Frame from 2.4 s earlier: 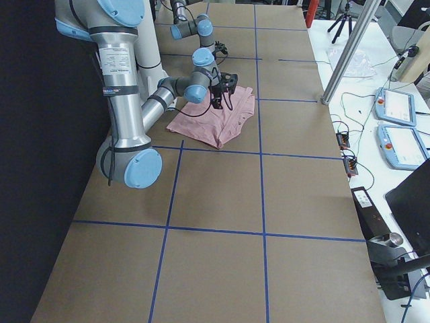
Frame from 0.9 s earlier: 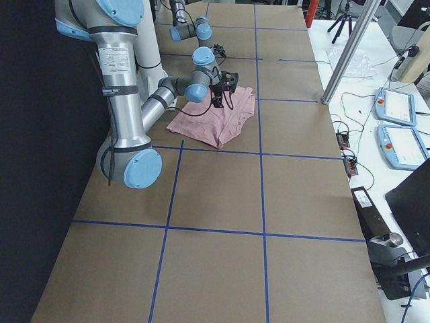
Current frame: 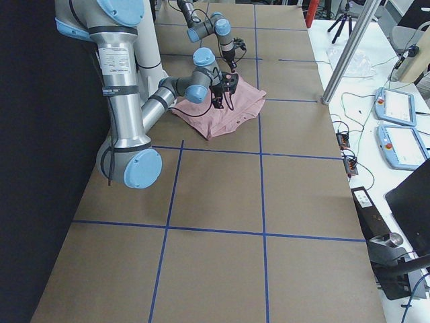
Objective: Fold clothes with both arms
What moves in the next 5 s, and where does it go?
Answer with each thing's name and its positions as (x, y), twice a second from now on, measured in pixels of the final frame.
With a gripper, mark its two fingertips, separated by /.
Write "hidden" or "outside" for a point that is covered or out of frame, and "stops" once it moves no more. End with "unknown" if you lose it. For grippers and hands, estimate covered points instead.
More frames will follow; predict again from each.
pink shirt: (223, 106) (237, 97) (243, 95) stops
robot's left gripper: (233, 73)/(233, 73) (258, 68)/(258, 68) (275, 72)/(275, 72) (282, 74)/(283, 76) (276, 69)/(280, 75) (250, 61)/(256, 66) (217, 69)/(224, 74) (204, 73)/(212, 80) (202, 74)/(210, 80) stops
robot's right gripper: (227, 92)/(222, 108) (227, 92)/(222, 107) (227, 93)/(223, 108) (227, 95)/(223, 110) (228, 99)/(223, 114) stops

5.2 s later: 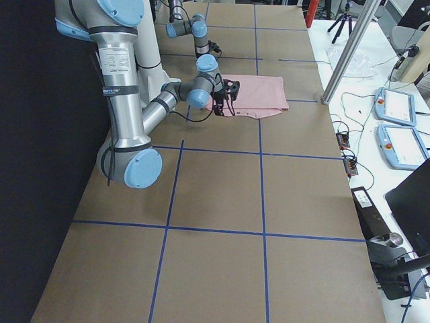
pink shirt: (245, 96) (245, 96) (245, 96) (245, 96) (245, 96) (245, 96) (245, 96) (245, 96) (244, 95) (242, 95) (235, 93)
robot's left gripper: (205, 76)/(207, 78) (206, 77)/(206, 77) (206, 76)/(206, 76) (206, 75)/(206, 75) (206, 75)/(206, 75) (206, 75)/(206, 75) (206, 75)/(206, 75) (206, 75)/(206, 75) (206, 75)/(206, 75) (205, 73)/(205, 73) (193, 67)/(193, 67)
robot's right gripper: (227, 100)/(223, 115) (227, 101)/(223, 115) (225, 95)/(219, 107) (218, 97)/(210, 107) (216, 101)/(208, 110) (215, 102)/(206, 110) (214, 102)/(206, 110) (212, 104)/(209, 108) (210, 104)/(210, 105) (208, 103)/(208, 103) (198, 97)/(198, 97)

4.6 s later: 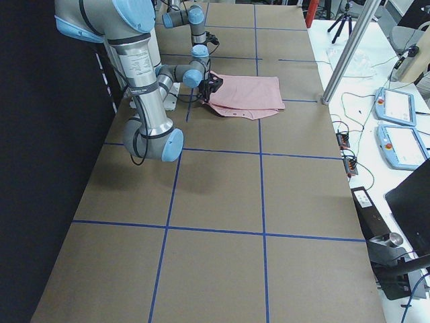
pink shirt: (242, 95) (233, 93) (233, 92) (237, 92) (241, 93) (246, 94) stops
robot's left gripper: (203, 72)/(204, 72) (190, 65)/(190, 65) (193, 63)/(193, 63) (208, 61)/(208, 61) (241, 63)/(241, 63) (268, 63)/(272, 66) (268, 61)/(276, 64) (273, 45)/(279, 48) (275, 33)/(280, 36) stops
robot's right gripper: (207, 102)/(207, 102) (197, 95)/(196, 96) (204, 94)/(204, 95) (222, 93)/(221, 93) (248, 91)/(248, 91) (277, 92)/(273, 97) (282, 88)/(276, 100) (272, 87)/(270, 98) (252, 88)/(253, 96) (251, 94)/(254, 101) (271, 102)/(275, 108)

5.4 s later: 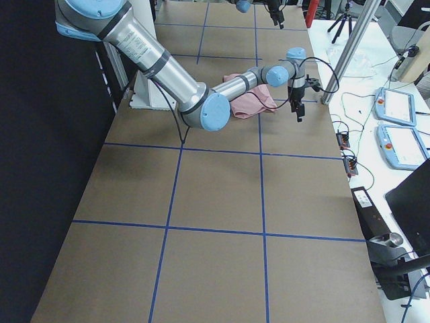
robot's left gripper: (275, 27)/(281, 31) (274, 11)/(277, 15) outside outside outside outside outside/(247, 1) stops
robot's right gripper: (292, 112)/(298, 121) (294, 141)/(299, 157) (283, 185)/(291, 206) (270, 202)/(276, 228) (265, 210)/(272, 236) (258, 216)/(264, 242) (255, 218)/(257, 244) (259, 205)/(261, 229) stops

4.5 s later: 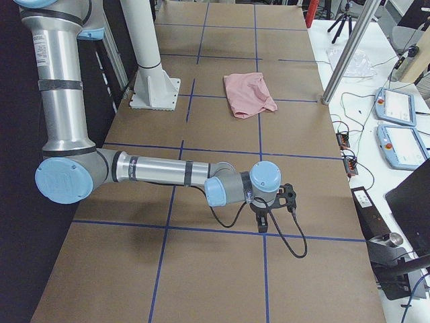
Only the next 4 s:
robot's right gripper: (258, 204)/(261, 227) (259, 204)/(262, 227) (263, 199)/(266, 223) (260, 195)/(262, 219) (257, 192)/(259, 216) (246, 199)/(248, 223) (244, 201)/(246, 225) stops

